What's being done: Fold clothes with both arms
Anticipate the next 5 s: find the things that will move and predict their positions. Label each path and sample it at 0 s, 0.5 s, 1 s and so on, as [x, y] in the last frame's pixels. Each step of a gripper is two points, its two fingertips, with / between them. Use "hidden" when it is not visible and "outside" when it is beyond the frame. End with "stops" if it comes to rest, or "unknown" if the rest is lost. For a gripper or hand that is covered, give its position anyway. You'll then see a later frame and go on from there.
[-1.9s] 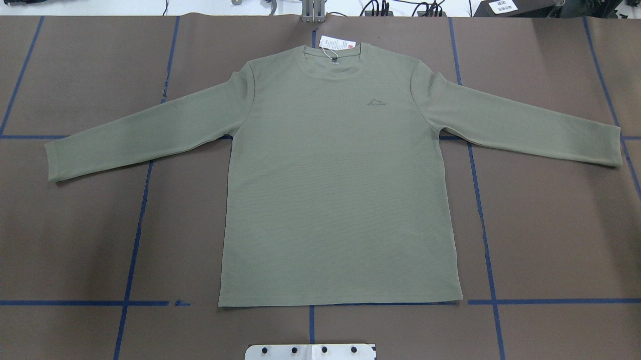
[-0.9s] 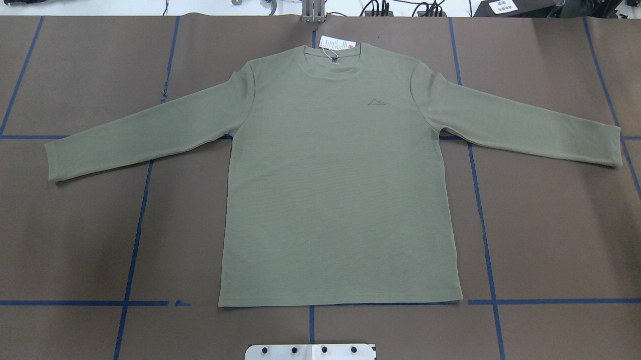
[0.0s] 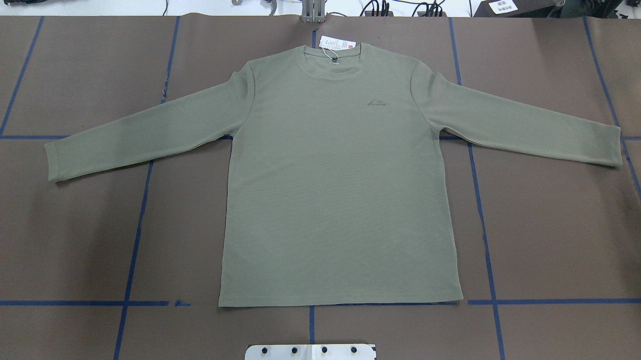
green long-sleeve shirt: [337, 174] [337, 174] [337, 174] [337, 174] [337, 174] [337, 174] [337, 174] [335, 174] [332, 174] [327, 174] [321, 175]
robot's right gripper: [633, 145]/outside [613, 148]/[640, 139] [610, 142]/[638, 132] [611, 146]/[640, 136] [611, 147]/[639, 138] [607, 151]/[635, 141] [608, 150]/[625, 145] [609, 144]/[611, 143] [578, 122]/[579, 121] [506, 71]/[507, 72] [367, 45]/[369, 46]

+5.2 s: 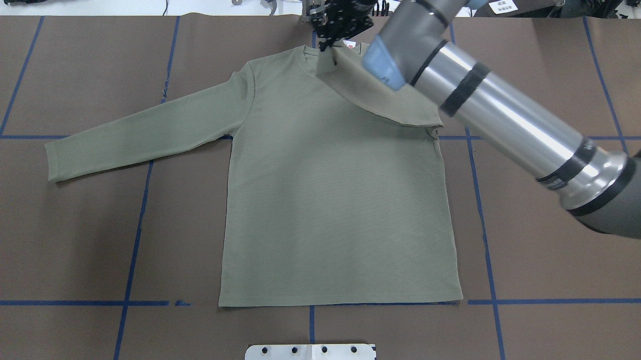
robot's left gripper: outside outside outside outside outside outside/[20, 142] [28, 166]/[62, 159] [36, 170]/[71, 163] [37, 170]/[67, 165] [48, 167]/[66, 164] [60, 164]/[61, 164]
robot's right gripper: [323, 51]/[325, 51] [259, 105]/[261, 104] [239, 123]/[246, 121] [216, 130]/[253, 123] [267, 120]/[306, 117] [356, 116]/[396, 114] [436, 114]/[475, 107] [446, 118]/[484, 110] stops

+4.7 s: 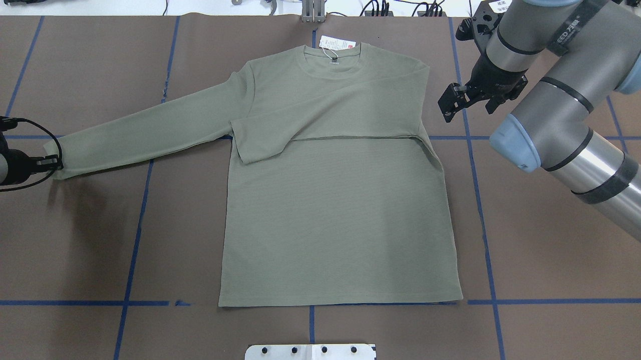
green long-sleeve shirt: [316, 176] [316, 176] [320, 176] [328, 177] [336, 178] stops
robot's left gripper: [54, 166]/[63, 164] [64, 161]/[65, 161] [104, 123]/[105, 122] [176, 76]/[177, 76] [291, 75]/[293, 75] [366, 97]/[368, 96] [396, 116]/[397, 116] [419, 139]/[433, 130] [391, 141]/[430, 123] [317, 142]/[358, 132] [219, 162]/[263, 159]
robot's right gripper: [448, 119]/[487, 111] [452, 122]/[491, 114] [491, 136]/[531, 128] [556, 148]/[597, 138] [577, 155]/[617, 146] [579, 156]/[618, 147] [579, 156]/[619, 148] [578, 156]/[618, 147] [571, 154]/[610, 146] [513, 165]/[551, 164] [447, 229]/[486, 231]

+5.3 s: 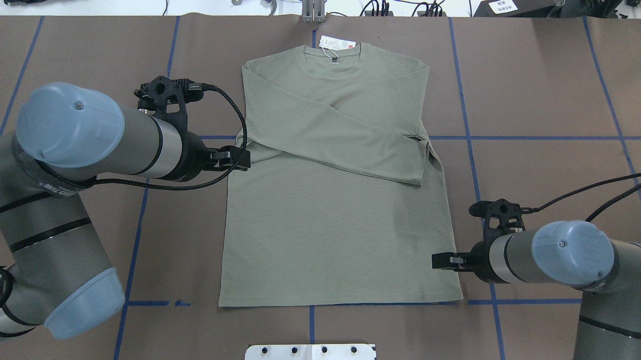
green long-sleeve shirt: [339, 179] [339, 179] [339, 179] [338, 179] [338, 179] [338, 179] [338, 179] [338, 179] [338, 179] [336, 193] [332, 220]
robot's left gripper: [201, 167]/[245, 165] [199, 168]/[243, 166] [199, 168]/[243, 165] [197, 168]/[241, 165] [169, 203]/[211, 199] [192, 275]/[232, 267] [206, 301]/[243, 295] [213, 299]/[239, 295] [227, 296]/[228, 296] [216, 300]/[218, 300] [191, 347]/[192, 347]
robot's right gripper: [437, 264]/[476, 266] [439, 283]/[475, 284] [445, 288]/[467, 288] [455, 291]/[456, 291] [450, 292]/[452, 293] [447, 289]/[448, 289] [445, 289]/[446, 289] [448, 287]/[449, 287] [450, 285]/[451, 285] [453, 293]/[454, 293] [465, 342]/[466, 342]

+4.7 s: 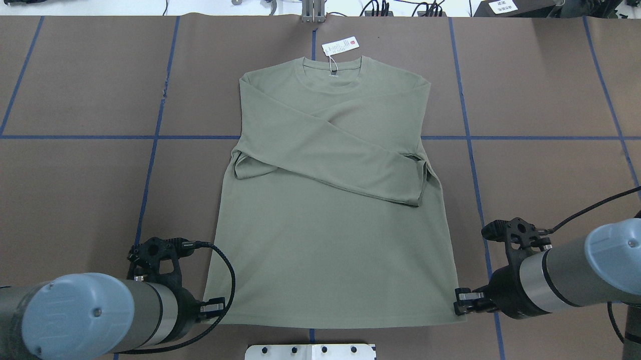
green long-sleeve shirt: [335, 199] [329, 236] [325, 237] [323, 212] [324, 198] [320, 188] [319, 185] stops
robot's left gripper: [208, 310]/[209, 310] outside outside [186, 255]/[187, 255] [201, 195]/[202, 195] [196, 141]/[197, 141] [203, 136]/[204, 136] [204, 138]/[205, 138] [211, 134]/[212, 134] [209, 127]/[210, 127] [207, 125]/[208, 125]
robot's right gripper: [458, 312]/[459, 312] [469, 359]/[470, 359] [462, 312]/[463, 312] [442, 218]/[443, 218] [428, 161]/[429, 161] [419, 146]/[420, 147] [421, 132]/[422, 132] [430, 118]/[431, 119] [427, 117]/[428, 118] [417, 121]/[418, 121] [417, 120]/[418, 120]

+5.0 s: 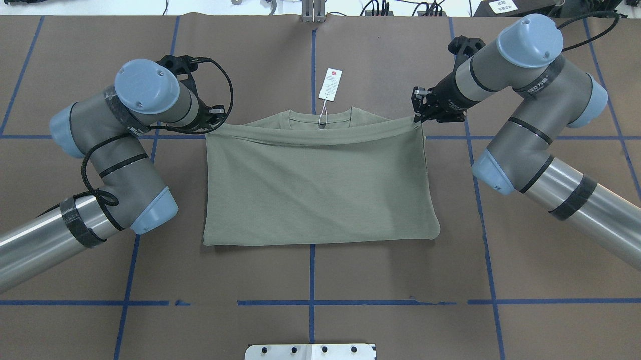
green long-sleeve shirt: [320, 180] [321, 180] [321, 181] [322, 181] [322, 181] [322, 181] [322, 181] [339, 198] [380, 239] [405, 263] [406, 264]
robot's left gripper: [207, 125]/[208, 125] [210, 125]/[211, 125] [206, 127]/[217, 124] [194, 127]/[230, 119] [196, 125]/[232, 116] [197, 125]/[233, 117] [197, 126]/[233, 118] [198, 126]/[234, 118] [198, 126]/[235, 117] [196, 125]/[233, 117] [206, 155]/[243, 146]
robot's right gripper: [417, 120]/[418, 120] [418, 118]/[419, 118] [414, 118]/[422, 121] [401, 140]/[432, 152] [413, 212]/[448, 220] [424, 225]/[450, 231] [432, 235]/[433, 235] [444, 248]/[445, 248] [489, 326]/[490, 326] outside [460, 319]/[501, 329]

